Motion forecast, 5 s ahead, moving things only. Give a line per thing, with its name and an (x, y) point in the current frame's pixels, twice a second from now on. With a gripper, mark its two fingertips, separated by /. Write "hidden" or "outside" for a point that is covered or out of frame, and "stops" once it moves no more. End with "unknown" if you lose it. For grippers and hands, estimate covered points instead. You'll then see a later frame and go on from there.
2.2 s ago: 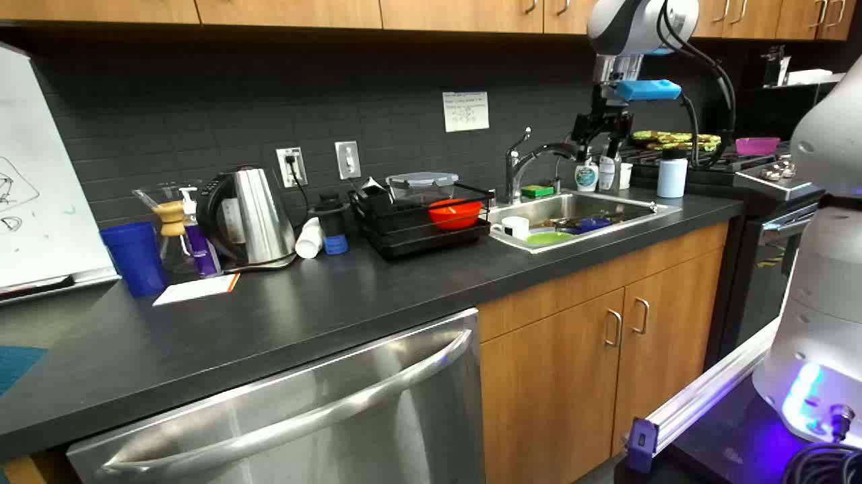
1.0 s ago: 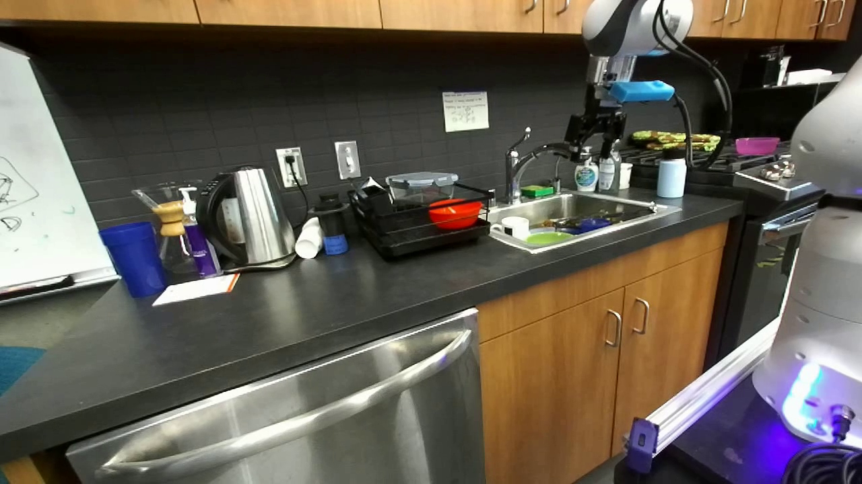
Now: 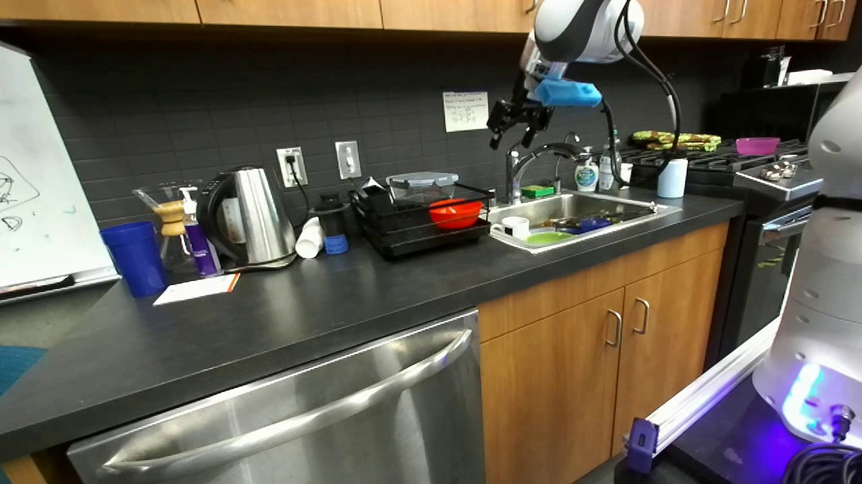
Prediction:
gripper: (522, 147)/(493, 149) (498, 151)/(472, 158) (492, 144)/(470, 158) (480, 136)/(454, 148) (464, 155)/(436, 169) (459, 163)/(429, 176) (457, 172)/(426, 183) (450, 176)/(418, 185) (450, 185)/(418, 194) (452, 194)/(421, 202) (459, 202)/(429, 211)

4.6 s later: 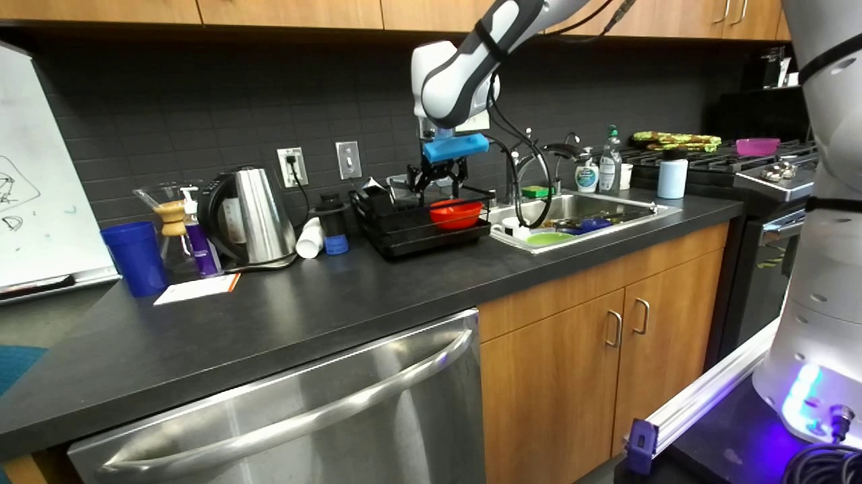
red plastic bowl: (455, 214) (455, 214) (455, 214) (455, 214) (455, 214) (456, 214) (459, 214) (459, 213) (461, 208) (462, 201) (458, 193)
gripper: (453, 196)/(423, 204) (459, 203)/(429, 212) (457, 211)/(426, 221) (454, 207)/(425, 217) (454, 205)/(425, 214) (457, 208)/(429, 218) (450, 213)/(433, 219) (437, 217)/(435, 217) (434, 212)/(433, 213) (437, 199)/(435, 200) (434, 191)/(432, 191)

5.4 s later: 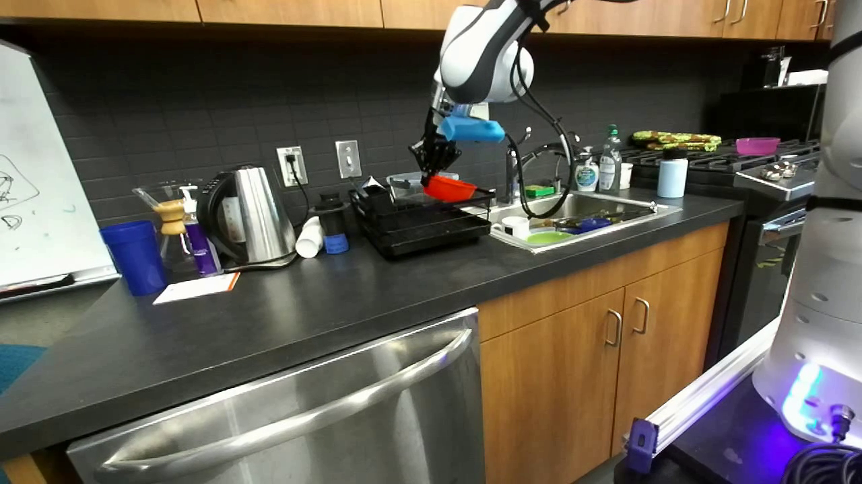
red plastic bowl: (450, 190) (441, 188) (443, 198) (447, 215) (448, 241) (441, 265) (409, 268) (400, 248) (400, 238) (382, 257) (373, 280)
gripper: (425, 186)/(424, 186) (415, 183)/(413, 183) (421, 195)/(419, 195) (427, 215)/(426, 216) (434, 246)/(433, 247) (436, 278)/(436, 280) (415, 288)/(416, 290) (402, 261)/(403, 263) (400, 257)/(401, 260) (382, 279)/(383, 281) (381, 307)/(382, 310)

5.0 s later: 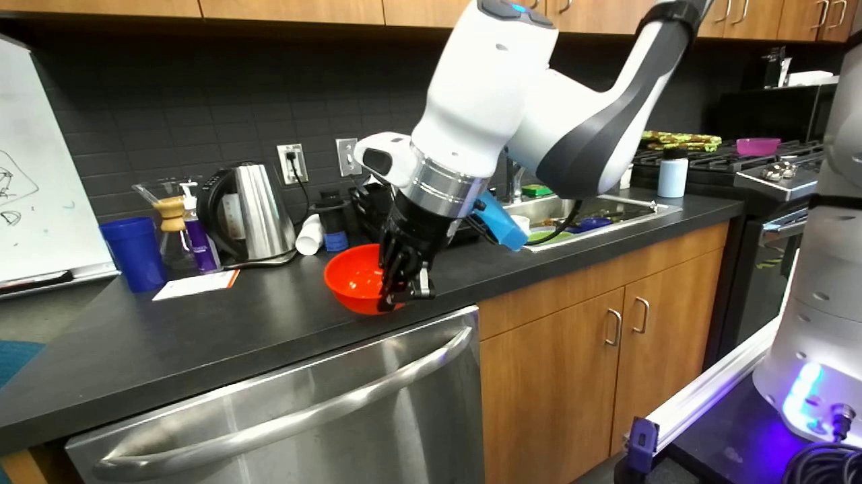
red plastic bowl: (373, 280) (369, 293) (354, 289) (326, 247) (335, 231) (340, 249) (344, 267) (346, 274) stops
gripper: (381, 307)/(382, 310) (393, 340)/(394, 343) (356, 325)/(357, 329) (313, 271)/(313, 274) (333, 256)/(332, 259) (335, 272)/(335, 275) (340, 255)/(339, 275) (374, 216)/(367, 248) (403, 194)/(392, 220) (401, 173)/(384, 192) (401, 176)/(384, 195)

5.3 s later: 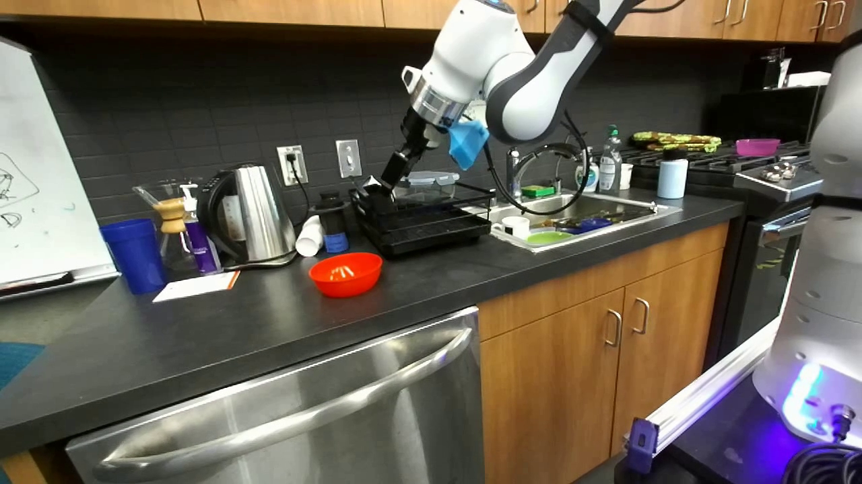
gripper: (400, 175)/(383, 194) (373, 140)/(355, 161) (348, 135)/(328, 160) (348, 156)/(325, 182) (361, 156)/(335, 181) (369, 149)/(342, 173) (368, 149)/(341, 172) (368, 149)/(341, 172) (364, 146)/(336, 171) (364, 123)/(335, 149) (367, 112)/(341, 138)

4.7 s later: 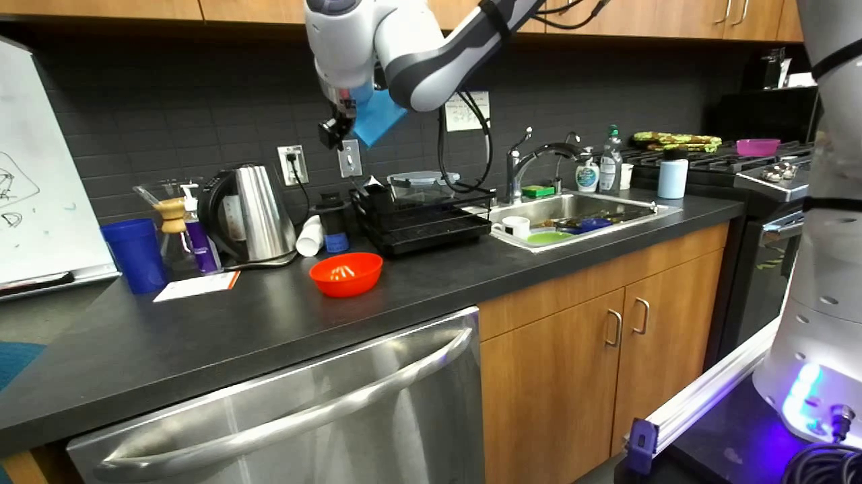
gripper: (367, 120)/(338, 146) (365, 113)/(340, 139) (361, 139)/(339, 166) (367, 142)/(346, 168) (362, 152)/(336, 175) (366, 155)/(340, 177) (369, 159)/(342, 180) (361, 163)/(334, 182) (366, 168)/(340, 187) stops

